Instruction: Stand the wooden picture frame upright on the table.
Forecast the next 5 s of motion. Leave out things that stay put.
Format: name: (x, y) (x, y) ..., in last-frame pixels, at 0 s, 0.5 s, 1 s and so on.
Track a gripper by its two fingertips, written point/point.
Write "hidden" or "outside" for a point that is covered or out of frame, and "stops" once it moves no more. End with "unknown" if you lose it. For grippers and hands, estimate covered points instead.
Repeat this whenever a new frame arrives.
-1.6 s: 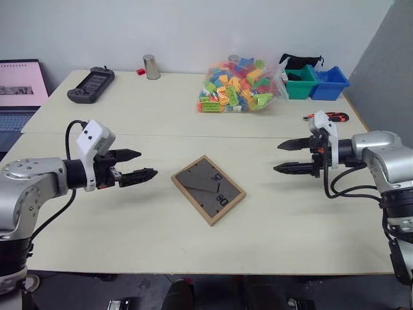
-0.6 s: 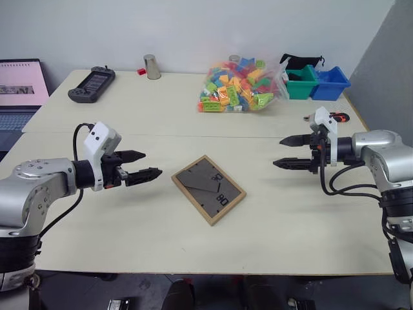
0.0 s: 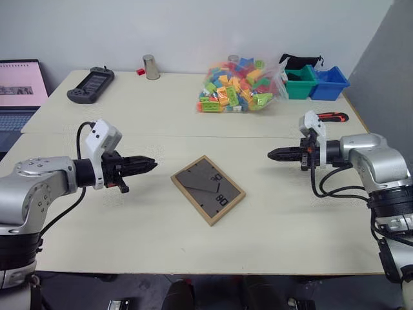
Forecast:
wooden picture frame: (208, 190) (211, 187) (214, 183) (210, 183) (208, 183) (208, 183) (206, 183) (204, 183) (203, 185) (204, 184) (204, 180)
left gripper: (155, 160)/(157, 164) (172, 170)/(174, 172) (189, 179)/(190, 180) (183, 175)/(184, 177) (176, 174)/(179, 176) (185, 180)/(190, 180) (189, 182)/(195, 181) (193, 184)/(200, 183) (197, 187)/(205, 187) (200, 188)/(206, 187) (200, 186)/(204, 185)
right gripper: (268, 154)/(268, 156) (254, 171)/(254, 173) (240, 188)/(240, 190) (242, 186)/(243, 188) (251, 181)/(251, 183) (245, 183)/(245, 185) (234, 180)/(234, 181) (225, 177)/(225, 179) (222, 177)/(222, 179) (222, 176)/(222, 178) (228, 170)/(228, 174)

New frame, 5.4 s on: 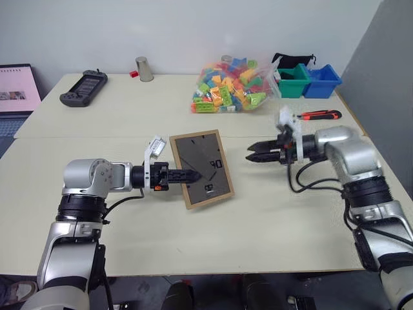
wooden picture frame: (201, 169) (205, 170) (207, 170) (210, 170) (203, 165) (202, 170) (207, 173) (211, 176) (213, 176) (213, 174) (212, 172)
left gripper: (199, 177)/(202, 176) (202, 178)/(204, 177) (204, 179)/(206, 178) (206, 180)/(208, 179) (199, 172)/(202, 171) (198, 173)/(201, 173) (201, 173)/(204, 173) (203, 173)/(207, 173) (204, 172)/(208, 172) (202, 170)/(207, 169) (199, 167)/(206, 167)
right gripper: (247, 149)/(245, 158) (232, 145)/(232, 161) (220, 150)/(220, 171) (208, 156)/(208, 181) (246, 154)/(245, 181) (252, 160)/(253, 183) (242, 170)/(242, 173) (231, 180)/(231, 163) (224, 175)/(225, 154) (223, 170)/(223, 157) (221, 164)/(221, 160)

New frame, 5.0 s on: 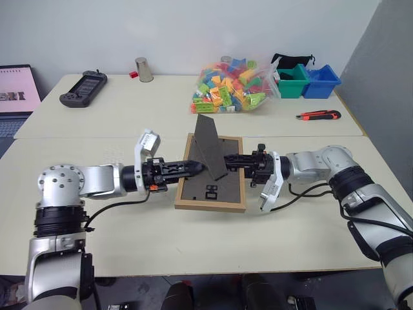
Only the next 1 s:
wooden picture frame: (212, 172) (208, 155) (200, 135)
left gripper: (199, 167)/(206, 167) (171, 161)/(188, 167) (152, 163)/(176, 175)
right gripper: (221, 164)/(221, 160) (213, 155)/(211, 153) (201, 145)/(198, 146)

